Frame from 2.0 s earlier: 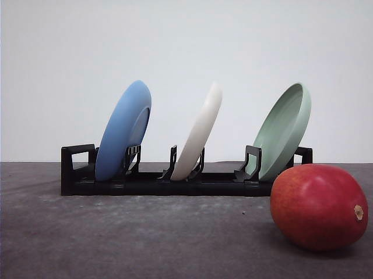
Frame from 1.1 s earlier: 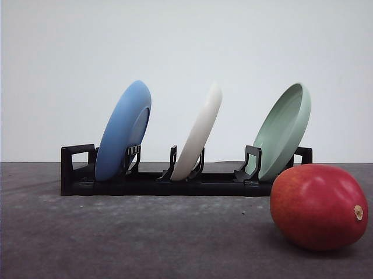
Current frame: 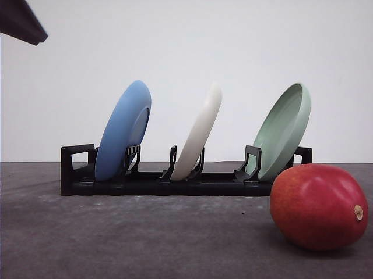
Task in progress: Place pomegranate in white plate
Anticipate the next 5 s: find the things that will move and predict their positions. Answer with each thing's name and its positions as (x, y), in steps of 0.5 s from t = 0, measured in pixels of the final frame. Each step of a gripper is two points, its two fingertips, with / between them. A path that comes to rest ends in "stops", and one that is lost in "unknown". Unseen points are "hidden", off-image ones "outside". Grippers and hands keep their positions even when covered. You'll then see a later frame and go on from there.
white plate: (197, 131) (197, 131) (197, 131) (197, 131) (197, 131) (196, 121) (195, 107) (191, 86) (186, 59) (185, 79) (179, 128)
robot's left gripper: (46, 40)/(51, 37) (82, 5)/outside (163, 33)/(180, 26) (198, 97)/(218, 96) (212, 130)/(229, 132) (220, 129)/(220, 129) (218, 103)/(219, 103) (210, 60)/(211, 59) outside (202, 14)/(203, 14) (138, 111)/(138, 112)
robot's right gripper: outside (371, 14)/outside (371, 14)/outside (371, 14)/outside (371, 14)/outside (371, 14)/outside (371, 14)/outside (371, 14)/outside (371, 14)/outside outside outside

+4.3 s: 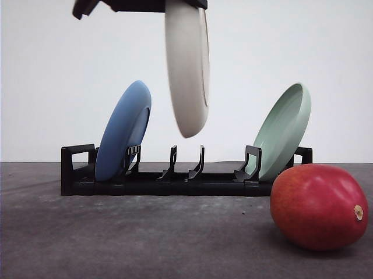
white plate: (187, 59) (181, 108) (175, 158) (169, 208) (155, 218) (144, 226) stops
robot's left gripper: (204, 6)/(205, 6) (171, 80)/(172, 80) (130, 158)/(130, 159) (121, 235)/(121, 237) (141, 224)/(126, 258) (163, 153)/(170, 164) (69, 63)/(88, 53) outside/(6, 53) outside/(8, 48) stops
robot's right gripper: (372, 16)/outside outside outside outside outside outside outside (371, 18)/outside (343, 77)/(372, 94) (267, 131)/(315, 145) (269, 196)/(322, 201)

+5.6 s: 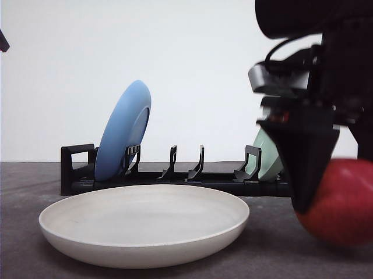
red pomegranate: (342, 202) (219, 164) (162, 178) (152, 194) (150, 198) (149, 198) (149, 198) (143, 197) (141, 197) (144, 198) (140, 198)
robot's left gripper: outside/(8, 48) outside/(8, 48) outside/(8, 48) outside/(8, 48) outside/(7, 49) outside/(3, 54) outside outside outside outside outside
robot's right gripper: (294, 222)/(337, 222) (180, 141)/(213, 153) (111, 169)/(148, 175) (104, 193)/(152, 198) (118, 103)/(154, 117) (269, 123)/(295, 133) (330, 127)/(350, 135) (339, 130)/(341, 130) stops

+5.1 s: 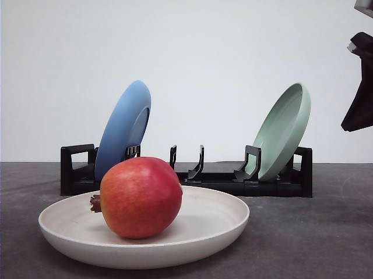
robot's right gripper: (339, 130)/(341, 130) (339, 130)/(341, 130) (368, 107)/(369, 107) outside outside outside outside stops

